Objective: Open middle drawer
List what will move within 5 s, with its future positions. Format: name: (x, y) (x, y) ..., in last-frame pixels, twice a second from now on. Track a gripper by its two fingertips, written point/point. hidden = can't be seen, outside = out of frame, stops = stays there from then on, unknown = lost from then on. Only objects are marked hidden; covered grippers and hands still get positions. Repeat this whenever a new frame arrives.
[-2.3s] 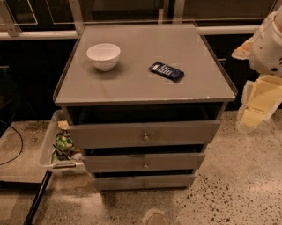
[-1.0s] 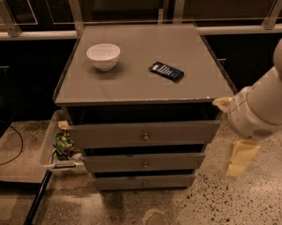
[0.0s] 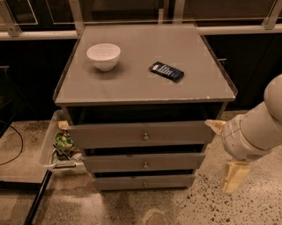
robot gripper: (205, 122)/(226, 192) (196, 137)/(215, 202) (189, 146)/(207, 203) (188, 148)/(205, 204) (183, 150)/(199, 201) (177, 152)/(191, 198) (178, 153)/(188, 196) (176, 153)/(187, 195) (174, 150)/(183, 192) (173, 146)/(179, 187) (173, 145)/(176, 184)

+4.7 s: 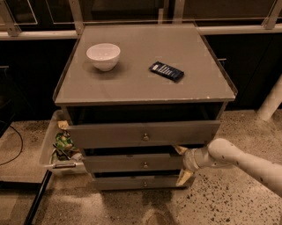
gray wooden drawer with brass knob: (144, 160) (144, 160) (144, 160) (144, 160) (144, 162) (144, 162) (144, 163) (144, 164) (144, 167) (144, 170) (144, 171)
robot gripper: (173, 145)/(178, 185) (173, 145)/(176, 183) (172, 145)/(175, 183) (170, 148)/(171, 175) (168, 153)/(168, 168) (168, 154)/(168, 169) (168, 155)/(168, 169) (169, 157)/(170, 171) (175, 163)/(175, 176) (176, 171)/(178, 181) (178, 171)/(179, 180)

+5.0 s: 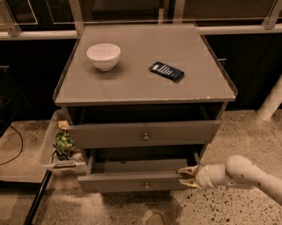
robot gripper: (178, 171)/(179, 180) (178, 172)/(181, 188) (177, 169)/(182, 194) (175, 164)/(183, 198) (173, 159)/(183, 202) (172, 165)/(177, 194) (171, 167)/(172, 182) (171, 170)/(172, 184) (171, 168)/(172, 183) (171, 169)/(172, 184) (171, 172)/(174, 193)

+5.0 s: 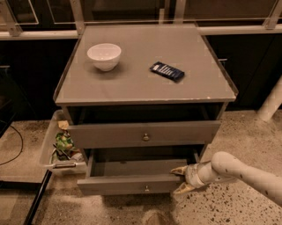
gray wooden drawer with brass knob: (144, 172) (144, 172) (144, 173) (144, 173) (144, 173) (144, 174) (144, 174) (144, 177) (145, 180) stops
robot gripper: (171, 172)/(174, 193) (172, 173)/(174, 190) (174, 173)/(175, 189) (174, 173)/(175, 188) (174, 173)/(175, 189) (176, 169)/(182, 201) (179, 175)/(183, 204) (181, 180)/(184, 202) (184, 186)/(185, 200) (184, 186)/(189, 209) (184, 186)/(193, 218)

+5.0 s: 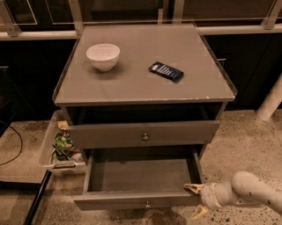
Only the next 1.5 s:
robot gripper: (184, 186)/(193, 218) (187, 176)/(199, 216) (190, 165)/(204, 213) (192, 158)/(208, 211)

